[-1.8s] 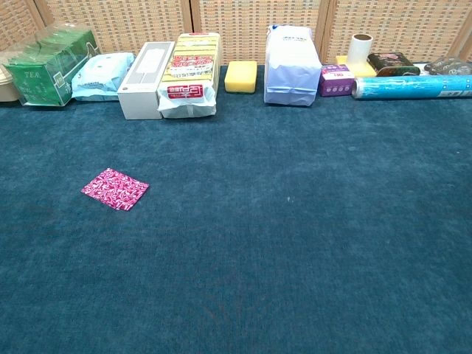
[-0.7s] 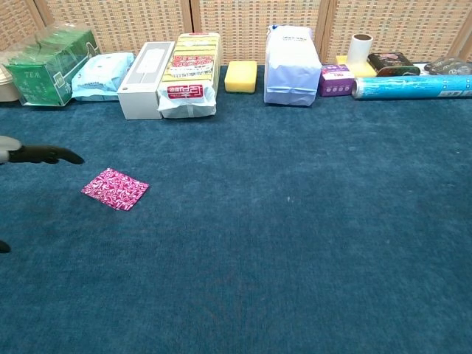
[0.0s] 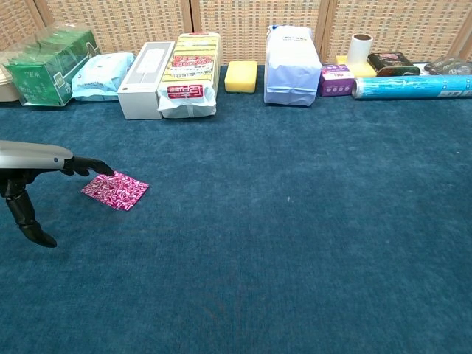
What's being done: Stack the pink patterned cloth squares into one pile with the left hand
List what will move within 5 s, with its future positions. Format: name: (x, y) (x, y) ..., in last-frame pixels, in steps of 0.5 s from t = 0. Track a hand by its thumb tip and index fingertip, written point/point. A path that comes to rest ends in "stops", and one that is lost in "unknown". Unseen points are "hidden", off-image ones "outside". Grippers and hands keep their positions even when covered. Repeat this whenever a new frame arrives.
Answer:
pink patterned square: (118, 189) (119, 190) (132, 198) (152, 208) (185, 223) (208, 235) (212, 237) stops
pink patterned square: (115, 190) (117, 190) (124, 195) (131, 199) (134, 200) (134, 200) (134, 200) (134, 200) (134, 200) (141, 195) (148, 186)
robot hand: (54, 244)/(113, 174) (65, 254)/(122, 186) (75, 267)/(135, 196) (92, 281)/(156, 208) (121, 301)/(188, 223) (142, 306)/(212, 224) (115, 284)/(187, 201) (61, 279)/(139, 198) (58, 285)/(133, 207) (81, 274)/(145, 200) (97, 262)/(153, 192)

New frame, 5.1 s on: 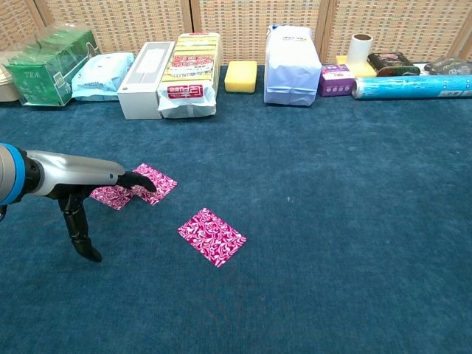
pink patterned square: (150, 184) (148, 173) (156, 164) stops
pink patterned square: (111, 190) (111, 190) (111, 190) (111, 190) (111, 190) (111, 190) (111, 190) (111, 192) (108, 190) (118, 170) (138, 153)
robot hand: (100, 260)/(154, 190) (110, 235)/(156, 173) (124, 221)/(164, 162) (131, 194)/(173, 132) (80, 202)/(119, 153) (88, 210)/(124, 166) (92, 209)/(125, 170) (97, 207)/(123, 176) (96, 202)/(118, 175) (106, 182)/(127, 156) (126, 163)/(146, 139)

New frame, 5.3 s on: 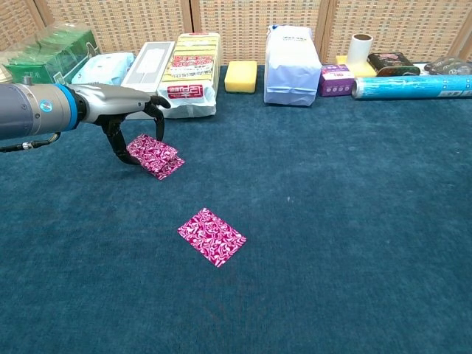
robot hand: (139, 163)/(159, 140) (142, 162)/(163, 140) (140, 164)/(162, 143) (140, 164)/(164, 140) (142, 161)/(173, 127) (141, 161)/(182, 114) (147, 186)/(198, 135) (169, 225)/(225, 175) (186, 250)/(236, 207) (192, 255)/(234, 220) (195, 254)/(232, 224)

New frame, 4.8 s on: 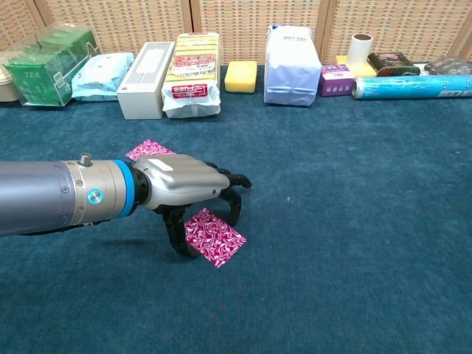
pink patterned square: (212, 237) (212, 236) (212, 234) (211, 224) (188, 180) (154, 145) (148, 145) (151, 153) (153, 152) (153, 157) (153, 157)
robot hand: (195, 255)/(232, 224) (196, 252)/(231, 223) (197, 250)/(231, 221) (194, 238)/(228, 210) (173, 192)/(203, 167) (142, 158)/(165, 133) (137, 158)/(159, 133) (141, 165)/(161, 142) (141, 164)/(164, 140) (139, 161)/(170, 131) (124, 157)/(161, 122)

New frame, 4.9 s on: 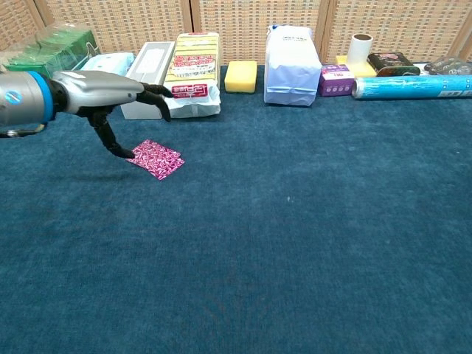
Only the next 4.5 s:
robot hand: (133, 156)/(168, 120) (99, 159)/(139, 125) (101, 162)/(136, 134) (104, 165)/(136, 139) (109, 166)/(140, 140) (114, 169)/(145, 141) (118, 166)/(148, 138) (108, 149)/(144, 104) (67, 109)/(105, 38) outside

